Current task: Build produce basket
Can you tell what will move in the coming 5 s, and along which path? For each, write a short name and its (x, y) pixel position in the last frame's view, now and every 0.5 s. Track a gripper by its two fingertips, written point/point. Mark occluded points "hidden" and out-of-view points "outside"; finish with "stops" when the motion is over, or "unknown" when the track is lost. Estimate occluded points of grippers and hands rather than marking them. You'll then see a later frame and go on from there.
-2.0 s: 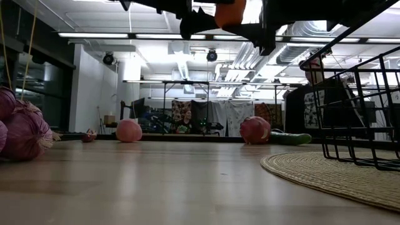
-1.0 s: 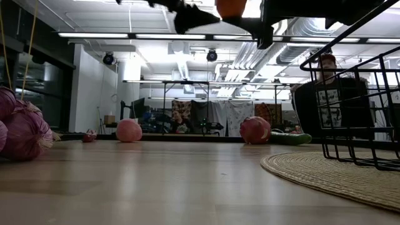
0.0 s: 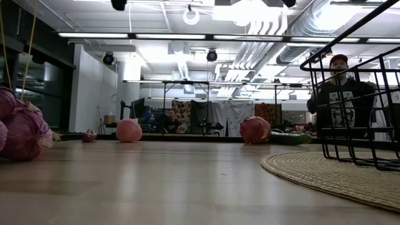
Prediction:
orange mango: hidden hidden (377, 11) (388, 55) (383, 88) (382, 96) (380, 129) (378, 134) stops
robot's right gripper: outside outside outside/(357, 29) outside/(365, 95) outside/(370, 109) outside/(370, 109) outside/(369, 109) (390, 1)/(351, 42) outside/(280, 24) outside outside

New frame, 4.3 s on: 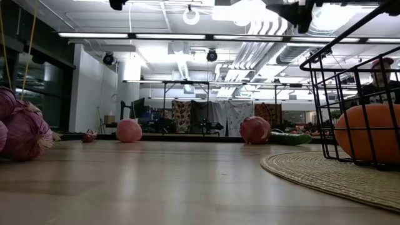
pink peach: (129, 131) (129, 131) (129, 131) (129, 131) (129, 131) (129, 131) (132, 131) (136, 131) (141, 124) (168, 45) (166, 9)
robot's left gripper: outside outside outside (145, 6)/outside (123, 73)/(146, 68) (117, 108)/(140, 110) (122, 125)/(142, 126) (124, 131)/(144, 132) (132, 126)/(148, 125) (164, 57)/(175, 44) (171, 25)/(177, 2)
robot's right gripper: outside/(266, 6) outside outside outside outside outside outside/(265, 0) outside outside/(265, 0) outside/(265, 0) outside/(260, 12)

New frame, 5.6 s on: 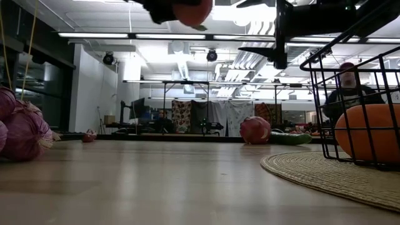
pink peach: (193, 7) (209, 12) (219, 15) (223, 16) (227, 16) (237, 29) (238, 27) (238, 24) (259, 4) hidden hidden
robot's left gripper: (197, 17)/(201, 6) (219, 23)/(225, 13) (219, 27)/(226, 20) (226, 32)/(234, 24) (230, 27)/(237, 17) (238, 40)/(248, 31) (238, 40)/(250, 30) (235, 39)/(247, 29) (185, 17)/outside outside outside
robot's right gripper: (236, 9)/(238, 47) (236, 10)/(238, 49) (238, 6)/(241, 49) (232, 2)/(238, 45) (231, 4)/(238, 46) (229, 10)/(238, 51) (230, 11)/(237, 49) (231, 10)/(236, 42) outside/(254, 21) outside outside

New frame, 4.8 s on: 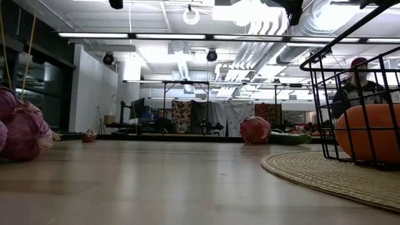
robot's right gripper: outside outside outside outside outside outside outside (312, 1)/(333, 37) (262, 16)/(265, 49) outside/(244, 8) outside

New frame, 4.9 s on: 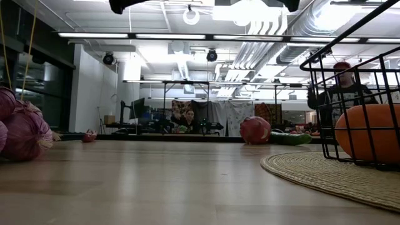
small purple garlic bulb: (89, 136) (89, 136) (89, 136) (89, 136) (89, 136) (90, 136) (99, 129) (123, 97) hidden hidden hidden
robot's left gripper: outside (136, 26)/(151, 13) (84, 88)/(108, 94) (78, 115)/(104, 120) (76, 132)/(102, 133) (81, 138)/(100, 139) (91, 138)/(100, 138) (136, 88)/(143, 87) outside outside outside
robot's right gripper: outside outside/(249, 9) outside/(248, 13) outside/(250, 17) outside/(250, 17) outside/(250, 18) outside/(250, 17) outside/(248, 11) outside/(245, 2) outside outside

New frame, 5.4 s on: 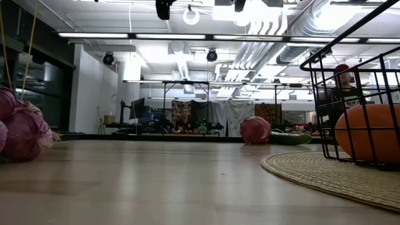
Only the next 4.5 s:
robot's right gripper: outside outside outside outside outside outside outside outside/(289, 4) outside/(246, 17) outside/(242, 6)

